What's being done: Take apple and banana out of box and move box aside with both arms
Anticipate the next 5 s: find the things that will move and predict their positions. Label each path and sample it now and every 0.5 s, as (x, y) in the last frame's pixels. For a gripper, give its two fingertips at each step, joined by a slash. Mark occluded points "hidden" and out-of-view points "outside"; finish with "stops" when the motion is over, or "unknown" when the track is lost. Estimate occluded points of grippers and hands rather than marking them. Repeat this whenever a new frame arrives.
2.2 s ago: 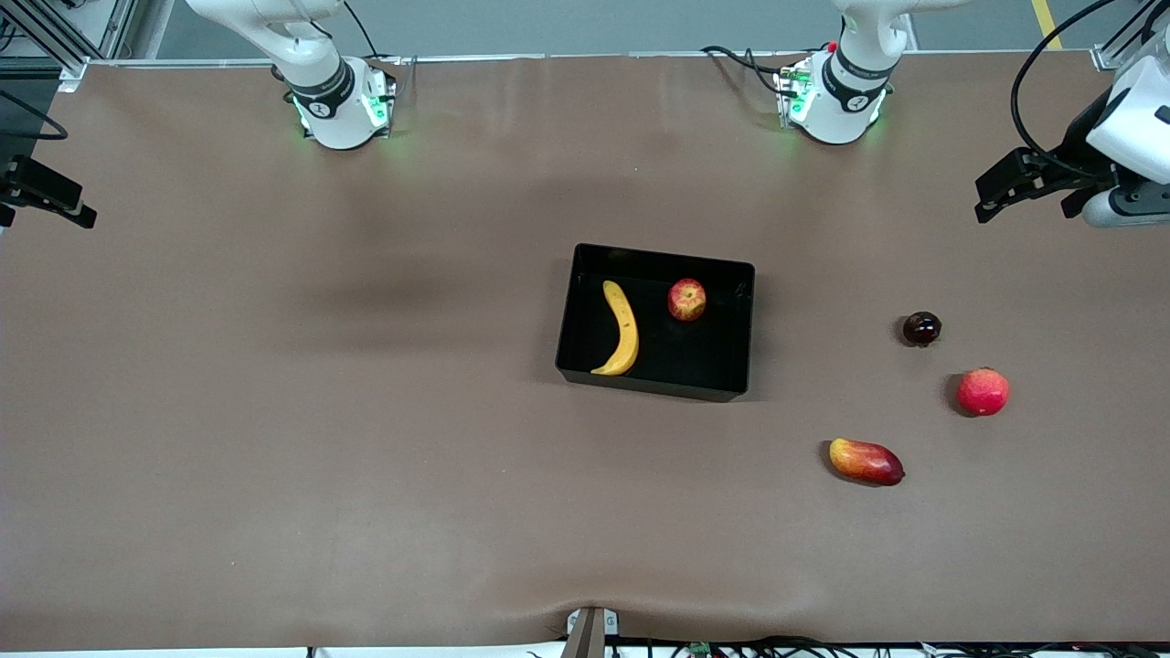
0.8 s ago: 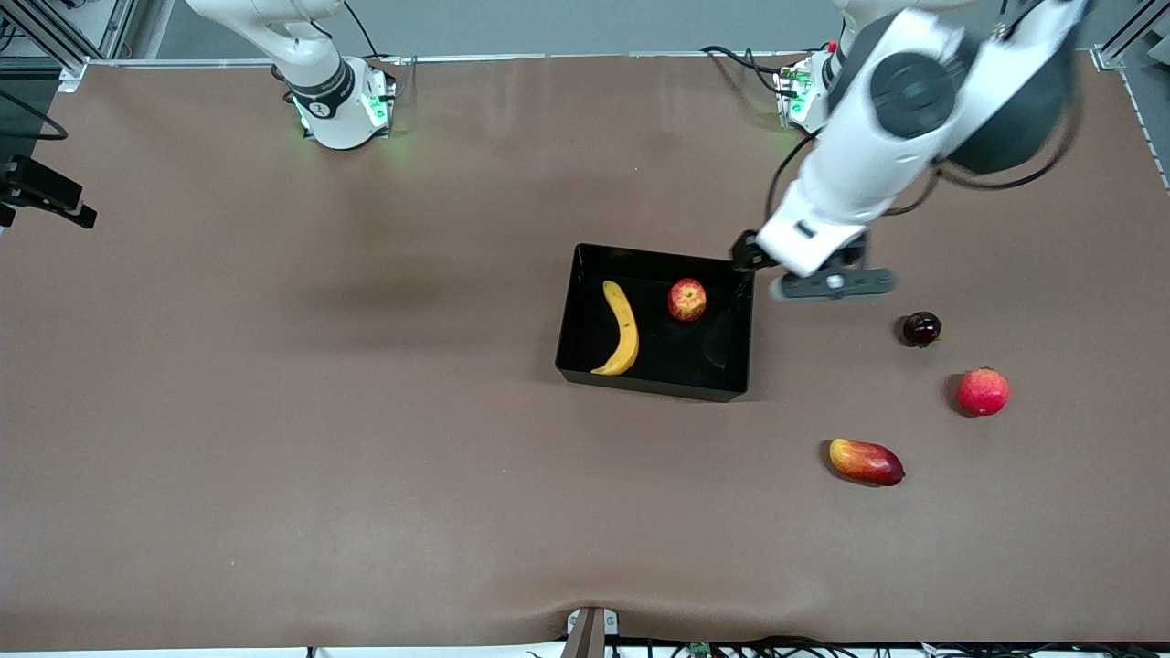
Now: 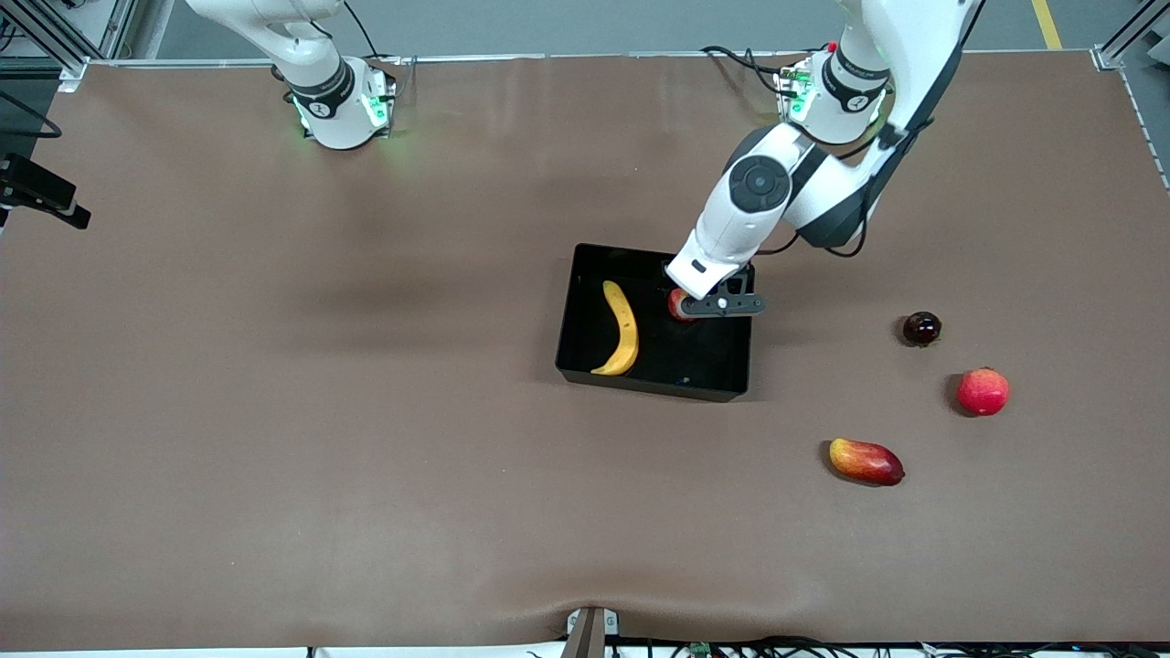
red-yellow apple: (686, 300) hidden hidden hidden (864, 373) (912, 381) (903, 376) (897, 382) stops
robot's left gripper: (667, 292)/(716, 291) (660, 296)/(705, 298) (666, 297)/(700, 297) (701, 305)/(742, 299) (840, 365)/(882, 358) (893, 376)/(933, 370) (891, 371)/(928, 366) (878, 377)/(914, 373) (877, 391)/(926, 386) (842, 385)/(895, 378) (694, 330)/(748, 325)
robot's right gripper: (8, 220)/(85, 222) (13, 234)/(88, 237) (27, 285)/(96, 291) (77, 327)/(142, 330) (86, 344)/(151, 347) (98, 349)/(163, 350) stops

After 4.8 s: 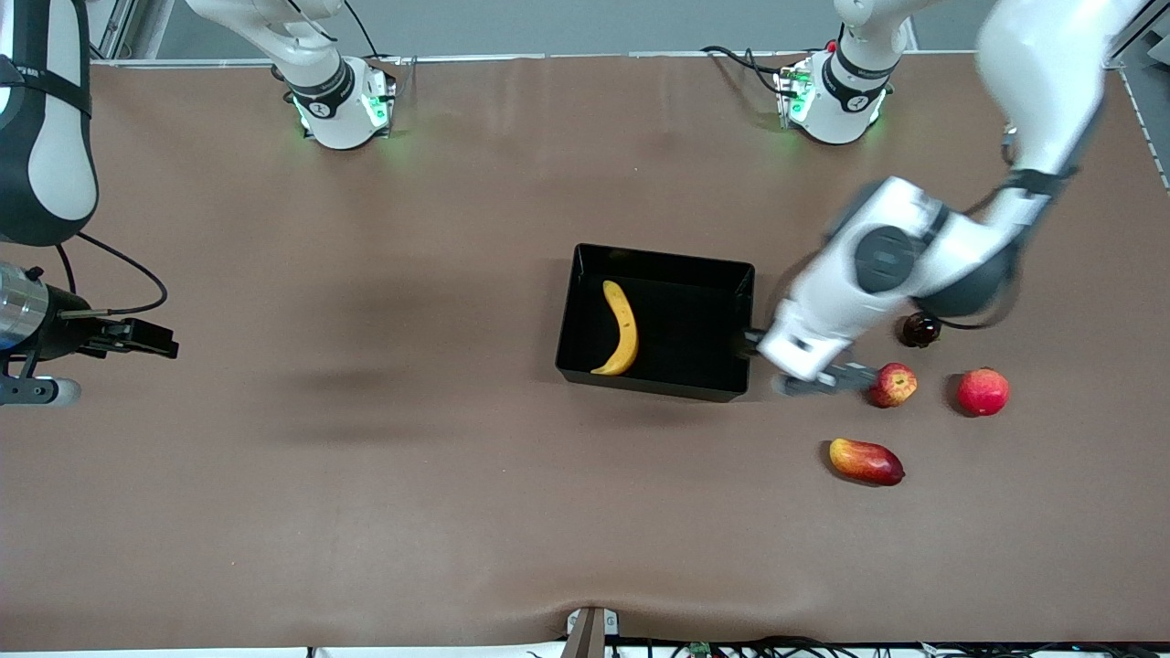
yellow banana: (622, 329) (622, 329) (622, 329) (622, 329) (620, 331) (616, 338) (639, 348) (699, 363) (804, 388) (918, 412) (981, 437)
robot's left gripper: (745, 353)/(799, 347) (644, 314)/(696, 316) (615, 334)/(663, 339) (604, 352)/(651, 357) (607, 351)/(642, 355) (614, 356)/(634, 358) (628, 367)/(651, 368) (700, 380)/(726, 378) (812, 414)/(838, 414) (927, 438)/(954, 440) (975, 466)/(1002, 476)
robot's right gripper: (106, 351)/(172, 351) (107, 351)/(173, 352) (111, 352)/(176, 352) (127, 357)/(191, 356) (145, 355)/(209, 352) (155, 351)/(218, 347) (201, 351)/(265, 343) (364, 337)/(423, 325) (467, 356)/(520, 340) (519, 359)/(568, 345) (552, 349)/(588, 339)

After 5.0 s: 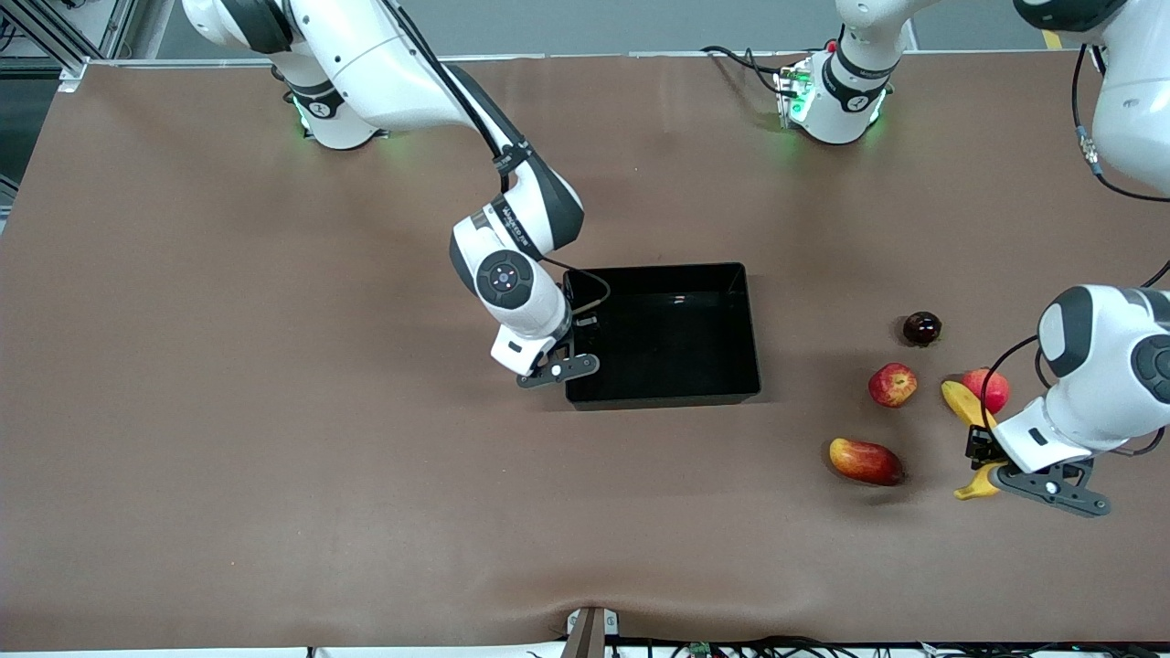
yellow banana: (982, 437) (953, 443) (941, 446) stops
black box: (660, 336) (645, 325) (584, 326) (447, 333) (364, 337) (322, 339) (279, 341) (260, 342) stops
robot's left gripper: (976, 466)/(1003, 474) (947, 472)/(971, 484) (931, 469)/(964, 487) (948, 478)/(1005, 503) (962, 445)/(1026, 454) (971, 415)/(1040, 414) (1027, 368)/(1111, 362) (1033, 325)/(1119, 317) (1025, 308)/(1108, 298) (1014, 282)/(1095, 272) (997, 242)/(1078, 232)
robot's right gripper: (551, 349)/(588, 339) (563, 352)/(567, 351) (492, 348)/(496, 348) (346, 356)/(350, 356) (228, 357)/(232, 357) (162, 355)/(165, 355) (172, 353)/(175, 353) (167, 347)/(177, 347) (97, 388)/(147, 377) (135, 376)/(198, 372) (68, 280)/(137, 278)

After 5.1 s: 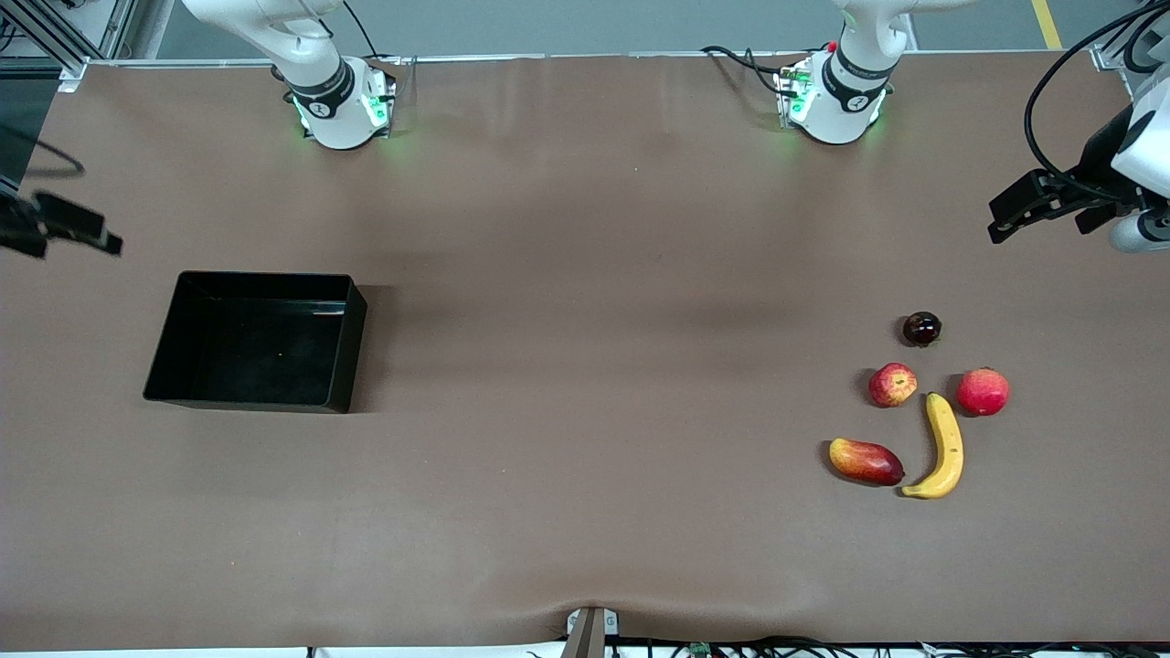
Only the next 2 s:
robot's left gripper: (994, 238)/(1074, 229) (980, 232)/(1057, 224) (975, 233)/(1052, 226) (972, 239)/(1047, 232) (974, 244)/(1050, 236)
robot's right gripper: (47, 249)/(118, 246) (22, 206)/(98, 205) (25, 201)/(100, 199) (40, 209)/(117, 204) (33, 208)/(111, 204)

